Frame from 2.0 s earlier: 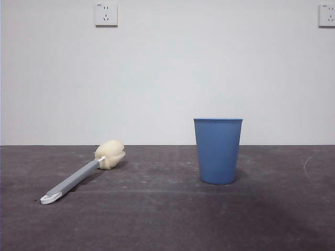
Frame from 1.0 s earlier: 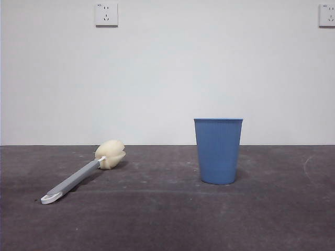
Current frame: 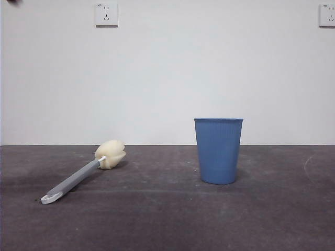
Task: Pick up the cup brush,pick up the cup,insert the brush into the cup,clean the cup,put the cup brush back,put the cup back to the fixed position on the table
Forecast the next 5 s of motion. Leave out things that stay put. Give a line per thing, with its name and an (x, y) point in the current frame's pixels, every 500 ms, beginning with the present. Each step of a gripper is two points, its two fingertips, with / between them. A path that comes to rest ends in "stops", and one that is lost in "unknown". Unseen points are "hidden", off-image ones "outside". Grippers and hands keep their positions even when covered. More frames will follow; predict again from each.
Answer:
sponge cup brush with grey handle: (87, 170) (87, 170) (87, 170) (87, 170) (95, 169) (93, 116) (53, 34) (51, 31) (51, 31) (50, 32) (51, 35)
blue ribbed cup: (218, 150) (218, 150) (218, 150) (218, 150) (218, 150) (218, 150) (218, 150) (218, 150) (218, 150) (219, 147) (225, 140)
left gripper: (0, 4)/(16, 3) (48, 136)/(97, 135) (43, 176)/(93, 181) (52, 188)/(81, 194) (58, 189)/(71, 195) (51, 131)/(62, 134) (2, 45)/(4, 49) (0, 41)/(0, 46) (0, 41)/(0, 45) (0, 42)/(0, 46) (0, 44)/(0, 48)
right gripper: outside outside outside outside outside (326, 50)/(334, 78) (256, 103)/(294, 128) (224, 139)/(263, 153) (202, 154)/(239, 162) (197, 155)/(226, 161) (205, 152)/(228, 155)

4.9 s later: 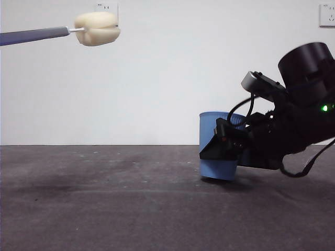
sponge cup brush with grey handle: (50, 33) (61, 45) (101, 88) (136, 102) (164, 125) (131, 127) (129, 119) (146, 136) (103, 119) (92, 107) (92, 120)
blue ribbed cup: (221, 145) (254, 103) (280, 106) (257, 106) (227, 117) (218, 117) (218, 116) (215, 116) (218, 112) (230, 52) (257, 10)
left gripper: (0, 43)/(0, 47) (0, 53)/(0, 57) (9, 97)/(12, 101) (45, 114)/(47, 118) (89, 138)/(88, 142) (37, 141)/(36, 146) (34, 127)/(33, 132) (65, 155)/(64, 161) (6, 136)/(7, 140) (29, 131)/(35, 135) (52, 148)/(64, 151)
right gripper: (200, 156)/(222, 160) (246, 125)/(265, 118) (296, 133)/(286, 112) (281, 131)/(265, 94) (254, 140)/(233, 103) (246, 142)/(225, 103) (245, 142)/(224, 103) (242, 143)/(222, 103) (235, 142)/(232, 107) (224, 74)/(252, 59) outside

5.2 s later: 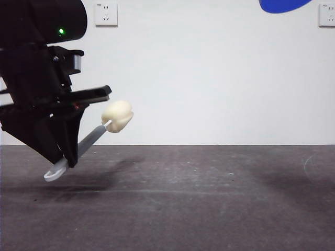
sponge cup brush with grey handle: (94, 136) (104, 162) (107, 170) stops
blue ribbed cup: (275, 0) (272, 0) (261, 0) (242, 35) (221, 90) (212, 140) (212, 149) stops
left gripper: (58, 163)/(73, 167) (70, 186)/(84, 189) (65, 195)/(96, 192) (37, 129)/(71, 122) (0, 21)/(25, 14) (0, 23)/(19, 16) (0, 24)/(18, 17) (0, 27)/(12, 20) (0, 29)/(7, 23) (0, 26)/(3, 19) (0, 18)/(5, 11)
right gripper: outside outside outside outside (202, 110)/(230, 106) (192, 154)/(222, 153) (194, 166)/(224, 164) (200, 179)/(237, 176) (221, 172)/(269, 175) (283, 14)/(326, 59) outside

